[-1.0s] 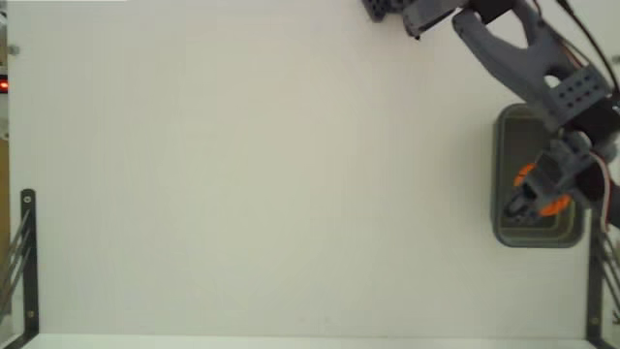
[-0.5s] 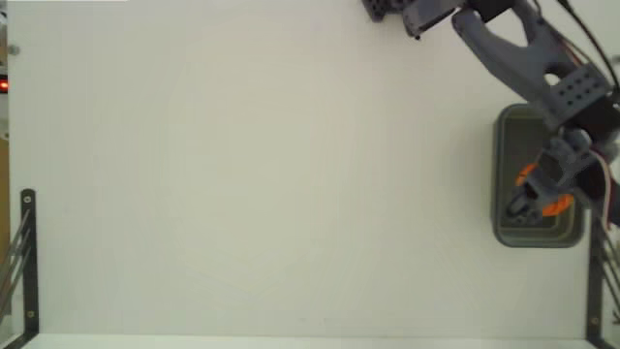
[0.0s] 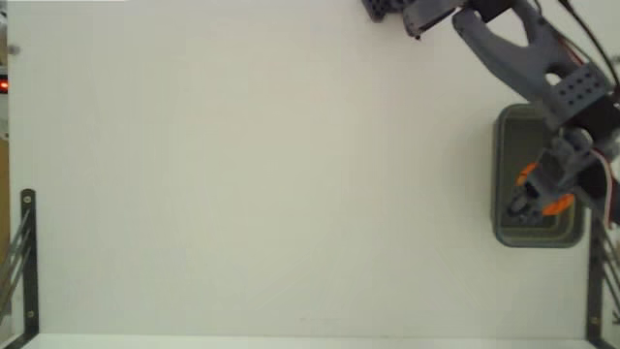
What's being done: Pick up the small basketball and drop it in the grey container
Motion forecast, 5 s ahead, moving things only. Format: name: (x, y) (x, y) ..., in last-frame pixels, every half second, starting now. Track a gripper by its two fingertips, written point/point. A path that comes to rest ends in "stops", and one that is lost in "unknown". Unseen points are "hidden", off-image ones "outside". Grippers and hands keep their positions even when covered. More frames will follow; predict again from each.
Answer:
small orange basketball: (545, 188) (531, 180) (536, 159) (541, 144) hidden hidden hidden (542, 155) stops
gripper: (569, 187)/(528, 135) (572, 186)/(516, 113) (572, 186)/(516, 113) (568, 184)/(512, 111) (544, 185)/(496, 108) (504, 179)/(469, 98) (464, 167)/(445, 85) (434, 151)/(427, 71) (419, 141)/(420, 63) stops

